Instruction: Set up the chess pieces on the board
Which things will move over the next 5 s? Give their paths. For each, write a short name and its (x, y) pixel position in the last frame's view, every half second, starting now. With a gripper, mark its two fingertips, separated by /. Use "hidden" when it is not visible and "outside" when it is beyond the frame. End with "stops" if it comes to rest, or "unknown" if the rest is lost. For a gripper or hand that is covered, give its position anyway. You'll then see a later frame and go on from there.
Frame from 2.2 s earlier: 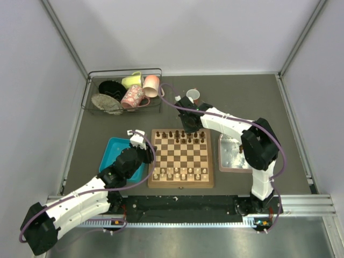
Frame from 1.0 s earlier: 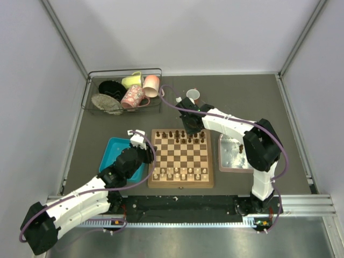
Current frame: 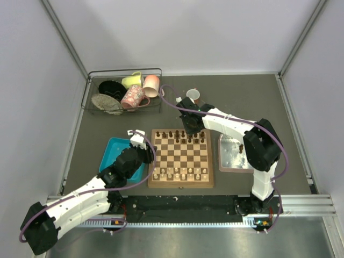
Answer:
dark chess pawn: (241, 149) (241, 149) (241, 149) (241, 149) (241, 149) (241, 149) (241, 149) (241, 149) (240, 146) (239, 141) hidden
robot's right gripper: (191, 133)/(192, 133) (190, 134)/(192, 133) (189, 135)/(192, 134) (188, 134)/(193, 132) (207, 120)/(213, 119) (242, 144)/(248, 145) (239, 144)/(245, 145) (241, 146)/(243, 146) (243, 138)/(245, 138) (237, 135)/(239, 136) (199, 145)/(200, 144)

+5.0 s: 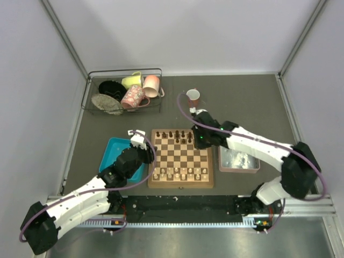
robot's left gripper: (150, 145)/(156, 147) (150, 145)/(156, 146) (150, 145)/(156, 146) (150, 145)/(156, 146) (148, 144)/(155, 146) (142, 143)/(149, 144) stops
robot's right gripper: (196, 145)/(198, 145) (195, 152)/(196, 151) (194, 152)/(198, 151) (194, 151)/(197, 150) (195, 150)/(196, 150) (176, 139)/(177, 139) (171, 140)/(172, 139) (170, 140)/(171, 140) (170, 141)/(171, 140) (169, 141)/(173, 140) (169, 139)/(173, 138)

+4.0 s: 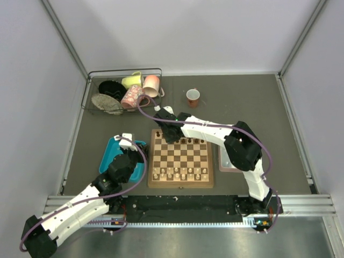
dark chess pawn: hidden hidden hidden (240, 141) (240, 141) (240, 141) (241, 141) (242, 141) (243, 140) (243, 142) (218, 136)
robot's right gripper: (170, 141)/(171, 140) (169, 141)/(173, 140) (170, 139)/(174, 137) (227, 134)/(232, 135) (246, 139)/(250, 141) (244, 137)/(249, 139) (246, 138)/(250, 139) (247, 138)/(250, 139) (248, 139)/(249, 139) (247, 139)/(248, 140) (228, 137)/(229, 137)

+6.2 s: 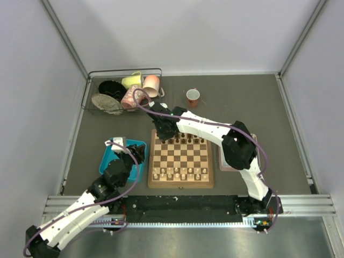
dark chess pawn: hidden hidden hidden hidden hidden (245, 148) (245, 148) (244, 147) (244, 145) (185, 165) (182, 166)
robot's left gripper: (136, 145)/(143, 144) (136, 145)/(143, 144) (136, 145)/(143, 144) (136, 145)/(143, 144) (136, 145)/(143, 145) (136, 145)/(143, 145) (136, 145)/(144, 145) (136, 145)/(144, 145) (138, 146)/(145, 146) (151, 139)/(158, 143) (169, 152)/(172, 159)
robot's right gripper: (163, 140)/(164, 139) (164, 140)/(165, 140) (163, 140)/(165, 139) (162, 140)/(165, 139) (196, 134)/(201, 133) (244, 145)/(249, 147) (245, 146)/(249, 147) (245, 146)/(247, 147) (244, 141)/(245, 142) (194, 148)/(195, 147) (182, 168)/(182, 166)

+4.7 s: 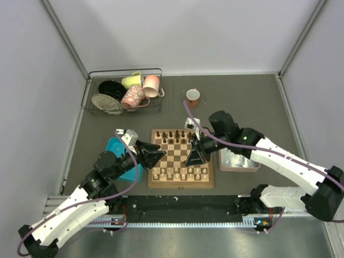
dark chess pawn: (185, 165) (179, 167) (176, 168) (176, 170) (177, 172) (177, 172) (175, 169) (173, 162) (164, 147) (163, 143) (163, 143)
robot's left gripper: (161, 146)/(166, 151) (173, 159)/(174, 169) (173, 162)/(172, 175) (175, 162)/(175, 175) (179, 165)/(179, 175) (178, 170)/(178, 173) (175, 167)/(175, 170) (172, 159)/(172, 162) (159, 143)/(160, 144) stops
robot's right gripper: (185, 164)/(185, 163) (180, 167)/(180, 166) (177, 168)/(177, 167) (176, 172)/(176, 171) (178, 174)/(177, 173) (178, 174)/(178, 173) (175, 171)/(174, 168) (178, 157)/(179, 152) (177, 143)/(180, 140) (165, 142)/(168, 141) (164, 142)/(166, 141)

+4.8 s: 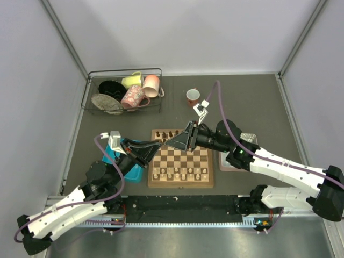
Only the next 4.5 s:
dark chess pawn: (163, 143) (163, 143) (163, 143) (163, 143) (166, 136) (167, 139) (162, 144) (157, 143) stops
robot's left gripper: (160, 141)/(161, 142) (160, 142)/(161, 142) (161, 142)/(162, 143) (160, 142)/(161, 143) (145, 139)/(155, 143) (132, 143)/(146, 141) (124, 145)/(136, 140) (124, 145)/(136, 141) (124, 145)/(137, 142) (126, 146)/(138, 143)
robot's right gripper: (165, 142)/(167, 141) (163, 144)/(164, 143) (162, 143)/(164, 143) (163, 143)/(163, 143) (172, 137)/(173, 137) (170, 141)/(171, 141) (164, 142)/(165, 141) (157, 143)/(158, 142) stops

